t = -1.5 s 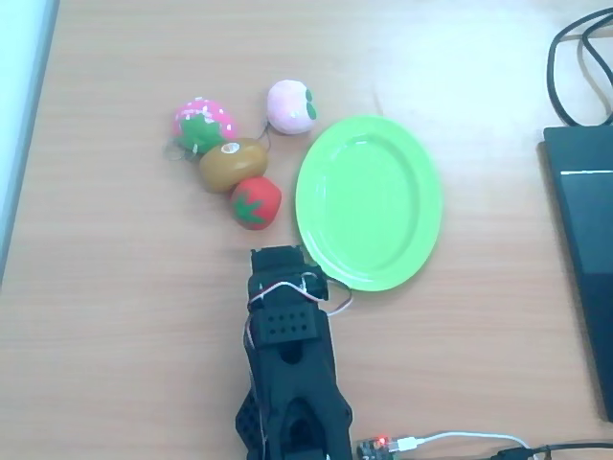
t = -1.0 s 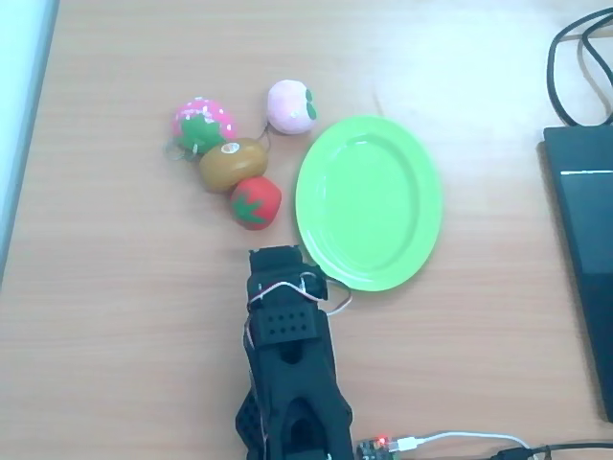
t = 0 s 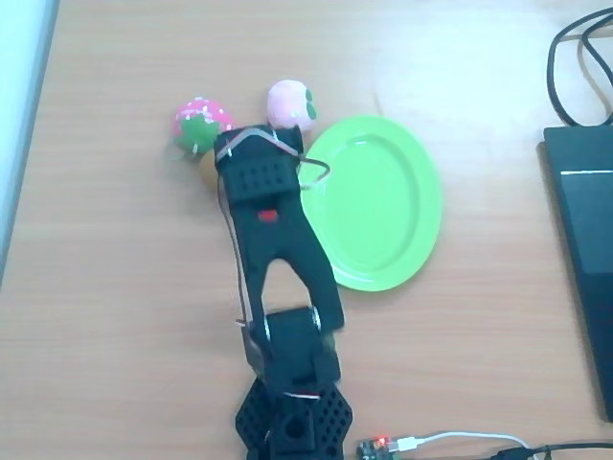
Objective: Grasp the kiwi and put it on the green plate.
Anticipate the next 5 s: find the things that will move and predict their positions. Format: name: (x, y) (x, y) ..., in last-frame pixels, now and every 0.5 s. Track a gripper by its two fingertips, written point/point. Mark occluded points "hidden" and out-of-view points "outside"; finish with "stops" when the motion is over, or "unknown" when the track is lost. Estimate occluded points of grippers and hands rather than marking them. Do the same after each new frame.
brown kiwi: (233, 165) (233, 165) (233, 165) (233, 165) (233, 165) (235, 166) (238, 166) (236, 166) (239, 177) (233, 178) (214, 178)
red toy tomato: (256, 202) (256, 202) (256, 202) (259, 203) (260, 205) (258, 208) (258, 211) (258, 211) (256, 213) (257, 218) (258, 227)
gripper: (260, 190)/(260, 190) (260, 179)/(255, 143) (257, 181)/(244, 140) (253, 167)/(240, 129) (257, 186)/(244, 151) (263, 202)/(252, 170) (267, 211)/(256, 185) (265, 193)/(254, 167) (263, 182)/(253, 156) (266, 201)/(254, 175) (256, 199)/(242, 175)

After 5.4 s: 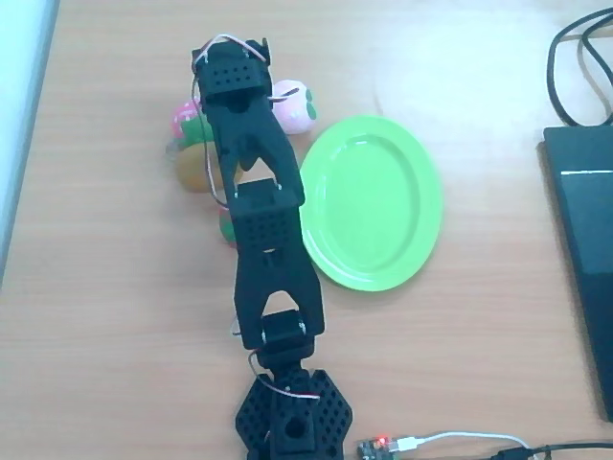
brown kiwi: (210, 168) (211, 186) (214, 195) (215, 193) (216, 191) (217, 189) (272, 177) (328, 165) (367, 173) (370, 181) (372, 188)
red toy tomato: (244, 224) (251, 228) (255, 232) (254, 232) stops
gripper: (253, 183)/(234, 151) (254, 201)/(231, 169) (247, 208)/(219, 176) (241, 218)/(210, 188) (241, 225)/(217, 201) (241, 214)/(217, 188) (269, 182)/(249, 149) (329, 183)/(320, 144) (368, 214)/(365, 176) (371, 225)/(368, 189) (369, 226)/(366, 185)

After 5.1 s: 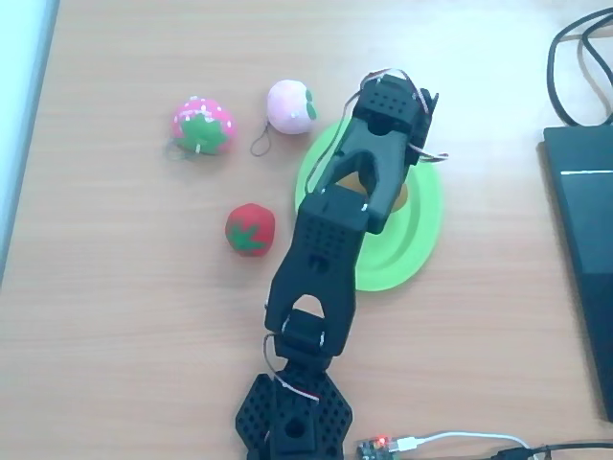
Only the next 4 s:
gripper: (369, 226)/(366, 183) (363, 204)/(357, 153) (314, 204)/(310, 182) (284, 222)/(284, 221) (275, 254)/(275, 253) (280, 279)/(280, 279) (286, 294)/(286, 293) stops

